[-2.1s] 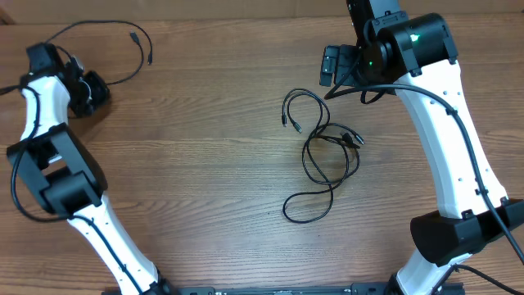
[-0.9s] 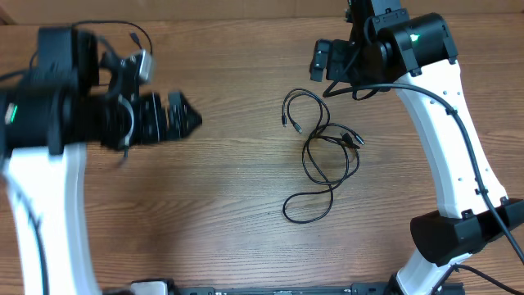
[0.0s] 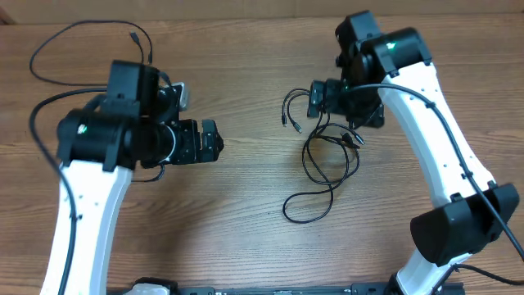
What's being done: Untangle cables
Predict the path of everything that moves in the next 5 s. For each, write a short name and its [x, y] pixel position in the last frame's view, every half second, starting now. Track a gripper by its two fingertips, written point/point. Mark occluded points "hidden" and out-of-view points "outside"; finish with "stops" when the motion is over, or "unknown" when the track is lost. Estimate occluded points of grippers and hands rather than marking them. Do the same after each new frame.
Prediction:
black cable with silver plugs: [323, 168] [323, 168] [323, 168] [331, 109] [358, 101] [389, 95] [365, 101] [357, 102] [403, 105] [407, 95] [350, 90]
black cable with black plugs: [323, 138] [323, 138] [323, 138] [319, 133] [327, 144] [374, 126] [371, 126] [368, 126] [353, 127] [341, 127] [341, 127]
robot's left gripper: [178, 152]/[222, 146] [185, 172]/[227, 162] [187, 169]/[228, 160] [199, 167]/[241, 162] [200, 167]/[242, 162] [200, 167]/[242, 162] [200, 167]/[241, 162] [200, 167]/[242, 162] [201, 164]/[242, 159] [203, 164]/[244, 159] [223, 137]/[254, 134]
robot's right gripper: [311, 116]/[353, 123] [327, 166]/[353, 170] [333, 164]/[333, 164] [354, 39]/[354, 39] outside outside [405, 26]/[405, 26] [394, 28]/[394, 28] outside [452, 10]/[452, 10] [340, 34]/[340, 34]

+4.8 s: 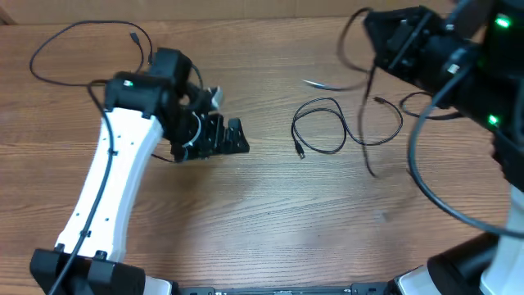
black cable with silver plugs: [360, 78] [335, 109] [309, 139] [288, 142] [287, 143] [281, 150] [240, 152] [182, 153] [98, 153] [99, 124] [108, 111]
robot's left gripper: [211, 155]/[248, 149] [235, 127]/[260, 129] [256, 104]/[269, 116] [269, 99]/[275, 112] [274, 104]/[278, 115] [276, 109]/[277, 109] [259, 93]/[259, 93] [139, 77]/[139, 77] [16, 103]/[16, 102] [28, 44]/[28, 44] [67, 37]/[67, 37]
robot's right gripper: [366, 25]/[366, 25] [317, 36]/[317, 36] [292, 54]/[292, 54] [279, 63]/[279, 63] [261, 68]/[261, 69] [263, 71]/[263, 71] [299, 50]/[341, 84] [322, 45]/[376, 61] [340, 41]/[395, 53] stops

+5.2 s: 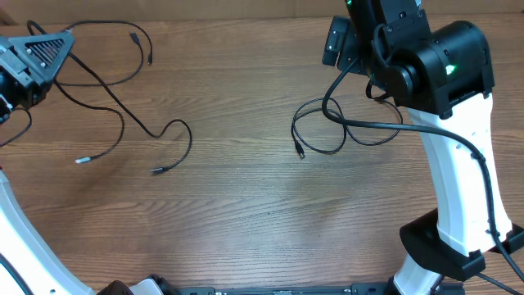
black cable with silver plugs: [106, 111] [95, 144] [83, 167] [92, 170] [107, 165] [108, 162] stops
robot's left gripper: [71, 39]/[71, 39] [38, 79]/[38, 79] outside [21, 141]/[22, 141] [64, 127]/[64, 127] [50, 133]/[50, 133] [68, 109]/[68, 108] [83, 124]/[97, 110] [120, 114]/[138, 95] [177, 122]/[207, 125] [171, 145]/[200, 155]

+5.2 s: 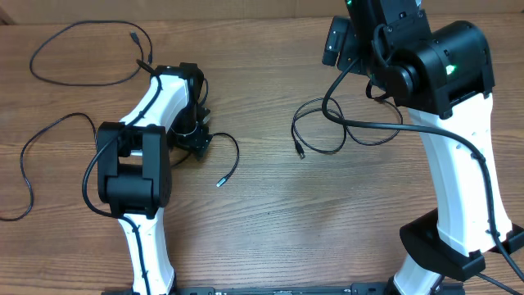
black cable with silver plugs: [106, 160] [106, 154] [108, 134] [96, 128] [69, 137] [46, 153] [55, 154] [70, 143] [70, 143] [72, 141] [76, 129]
robot's left gripper: [173, 150]/[198, 159] [183, 157]/[184, 158] [178, 96]/[178, 95] [157, 73]/[157, 73] [90, 93]/[90, 93] [14, 141]/[14, 141] [15, 157]/[15, 150] [2, 178]/[5, 160] [18, 188]/[26, 160] [51, 184]/[60, 161] [73, 176]/[73, 176]

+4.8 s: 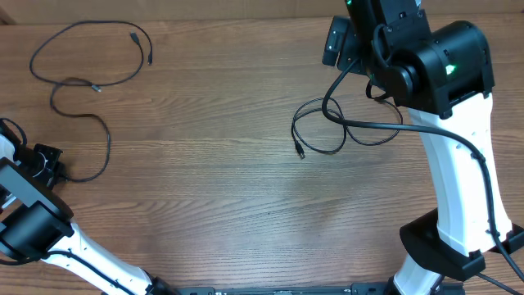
black cable with silver plugs: [75, 138] [76, 113] [95, 106] [108, 97] [165, 88] [176, 127] [145, 139] [109, 144] [85, 151] [86, 160] [86, 160]
robot's left gripper: [66, 178]/[66, 177] [70, 137]/[70, 137] [51, 74]/[51, 74] [71, 71]/[71, 71] [141, 48]/[141, 48] [113, 74]/[113, 74] [56, 111]/[57, 111] outside outside [16, 158]/[33, 135] [27, 169]/[51, 134]

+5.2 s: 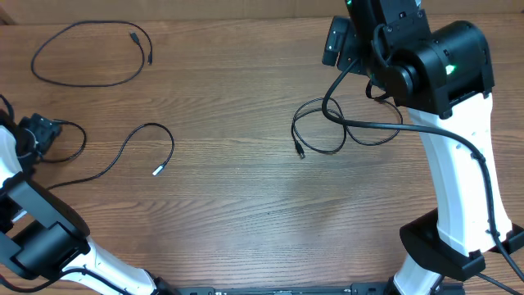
robot's left gripper: [37, 167]/[57, 136] [57, 171]/[80, 142] [49, 164]/[72, 141] [59, 148]/[91, 136] [73, 150]/[97, 144] [85, 154]/[96, 151] [92, 153]/[92, 153] [92, 143]/[92, 142] [84, 177]/[90, 151] [71, 193]/[81, 156] [63, 196]/[75, 160]

